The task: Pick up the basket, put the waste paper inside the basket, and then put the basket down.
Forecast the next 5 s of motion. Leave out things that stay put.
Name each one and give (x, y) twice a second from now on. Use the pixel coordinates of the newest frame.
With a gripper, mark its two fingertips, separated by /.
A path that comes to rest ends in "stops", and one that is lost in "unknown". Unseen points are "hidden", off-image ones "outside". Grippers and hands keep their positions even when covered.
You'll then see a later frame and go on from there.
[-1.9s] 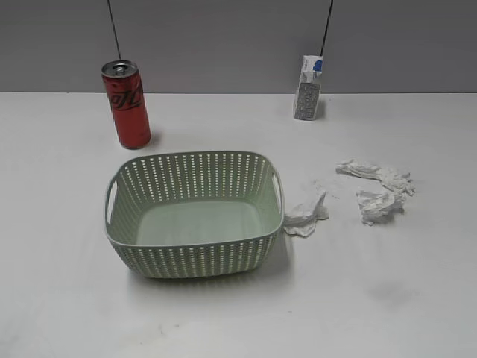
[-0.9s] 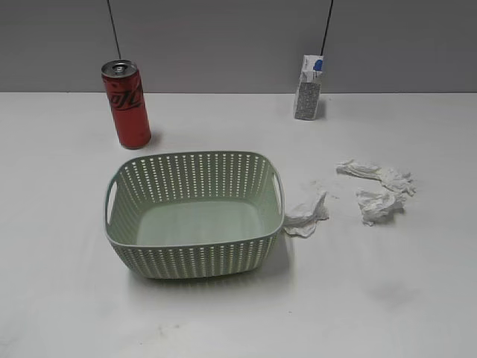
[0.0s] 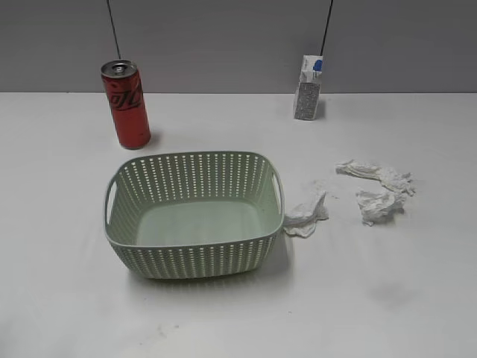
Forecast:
green perforated plastic basket: (195, 213) (195, 213) (195, 213) (187, 217) (171, 197) (172, 164) (173, 163) (172, 166) stops
long twisted white tissue: (378, 175) (378, 175) (378, 175) (378, 175) (378, 175) (378, 175) (377, 175) (375, 175) (380, 172) (304, 94) (204, 110)
robot's left gripper: outside outside/(40, 167) (86, 199)/(128, 202) (109, 222)/(129, 223) (112, 206)/(112, 206) (103, 153)/(103, 153) (108, 158)/(108, 158) stops
robot's right gripper: outside outside outside outside outside outside (452, 141)/outside (390, 161)/(421, 162) (387, 180)/(399, 181) (339, 116)/(340, 116) (199, 119)/(203, 117)

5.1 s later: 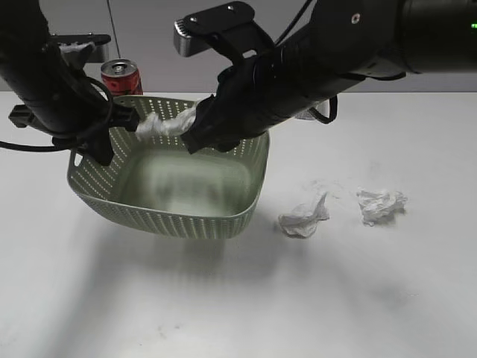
green perforated plastic basket: (172, 166) (171, 168) (171, 168) (171, 166) (170, 166) (170, 166) (167, 167) (157, 167) (148, 168) (147, 167) (150, 165)
long twisted white tissue: (181, 125) (188, 184) (189, 195) (189, 193) (187, 194) (187, 195) (185, 196) (175, 204) (167, 208) (167, 206) (171, 204)
crumpled white tissue ball: (381, 206) (381, 206) (381, 206) (382, 211) (380, 186) (258, 88) (190, 153) (163, 177) (148, 187) (149, 186) (153, 184)
folded crumpled white tissue: (306, 216) (306, 216) (306, 216) (306, 216) (306, 216) (306, 216) (306, 216) (306, 216) (306, 216) (275, 190) (231, 152)
robot's left gripper: (106, 160)/(106, 160) (104, 161)/(104, 161) (104, 160)/(104, 160) (105, 159)/(105, 159) (104, 159)/(104, 159) (104, 158)/(104, 158) (104, 158)/(104, 158) (98, 160)/(98, 160) (79, 162)/(79, 162) stops
robot's right gripper: (193, 137)/(208, 128) (246, 92)/(287, 77) (364, 172)/(402, 161) (360, 220)/(392, 210) (373, 187)/(374, 186) (229, 66)/(230, 66) (172, 162)/(205, 147) (229, 109)/(268, 91) (295, 175)/(331, 159) (293, 224)/(324, 209) (312, 184)/(312, 184)

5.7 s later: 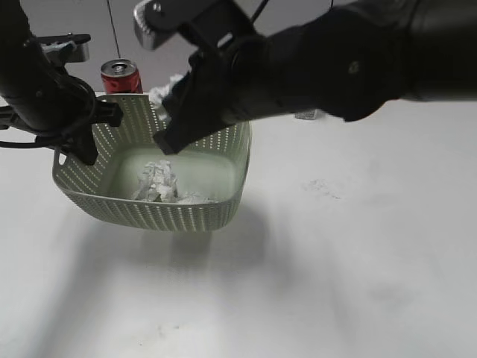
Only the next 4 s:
green perforated plastic basket: (154, 162) (161, 158) (197, 157) (224, 172) (227, 182) stops
long twisted white tissue: (176, 201) (184, 196) (217, 193) (235, 203) (234, 210) stops
crumpled white tissue ball: (158, 181) (160, 179) (192, 177) (214, 188) (215, 195) stops
folded crumpled white tissue: (170, 101) (211, 172) (248, 165) (264, 180) (262, 190) stops
robot's left gripper: (89, 160)/(89, 160) (91, 159)/(91, 159) (133, 157)/(133, 157) (165, 178)/(165, 178) (149, 184)/(188, 182) (88, 126)/(136, 128) outside outside outside
robot's right gripper: (171, 104)/(177, 99) (180, 127)/(217, 98) (422, 87)/(464, 78) (473, 157)/outside outside outside outside stops

